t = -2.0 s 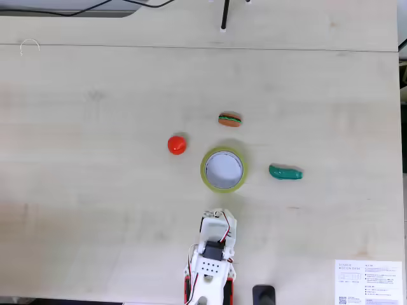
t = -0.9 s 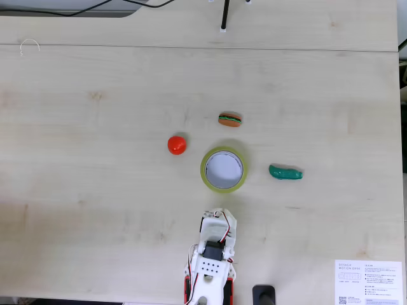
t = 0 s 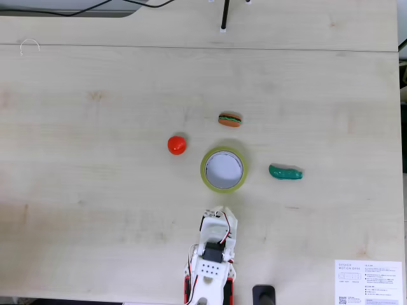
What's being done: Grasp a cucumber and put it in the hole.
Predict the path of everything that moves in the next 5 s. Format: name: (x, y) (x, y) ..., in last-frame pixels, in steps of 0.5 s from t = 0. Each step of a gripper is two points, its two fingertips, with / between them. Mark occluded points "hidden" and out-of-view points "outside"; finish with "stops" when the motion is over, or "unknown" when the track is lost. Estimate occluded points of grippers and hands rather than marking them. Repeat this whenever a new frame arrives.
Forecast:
gripper: (227, 209)/(227, 209) (235, 200)/(235, 200) (243, 185)/(243, 185) (265, 176)/(264, 174) (279, 174)/(271, 163) (283, 188)/(275, 171) (289, 187)/(283, 166) (288, 189)/(285, 163) (281, 195)/(279, 171) (285, 190)/(283, 171) (287, 189)/(285, 177)

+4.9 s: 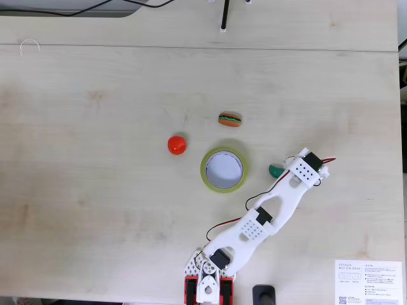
green toy cucumber: (285, 173) (285, 172) (285, 172) (284, 172) (286, 171) (291, 168) (295, 163) (280, 162) (254, 162) (238, 161) (221, 161)
gripper: (287, 189)/(285, 175) (287, 190)/(286, 178) (283, 185)/(282, 180) (282, 185)/(281, 181) (283, 185)/(282, 180) (290, 178)/(289, 173) (298, 171)/(297, 166) (281, 166)/(279, 161) (240, 167)/(235, 163) (215, 168)/(210, 165) (216, 166)/(210, 164)

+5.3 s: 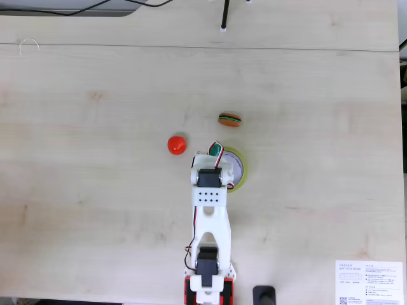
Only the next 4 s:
green toy cucumber: (211, 161) (214, 160) (220, 163) hidden (226, 172) stops
gripper: (216, 162)/(210, 161) (221, 160)/(215, 159) (227, 157)/(196, 149) (232, 162)/(199, 151) (237, 178)/(210, 167) (231, 204)/(222, 200) (227, 214)/(227, 214) (228, 210)/(228, 210) (228, 208)/(228, 208)

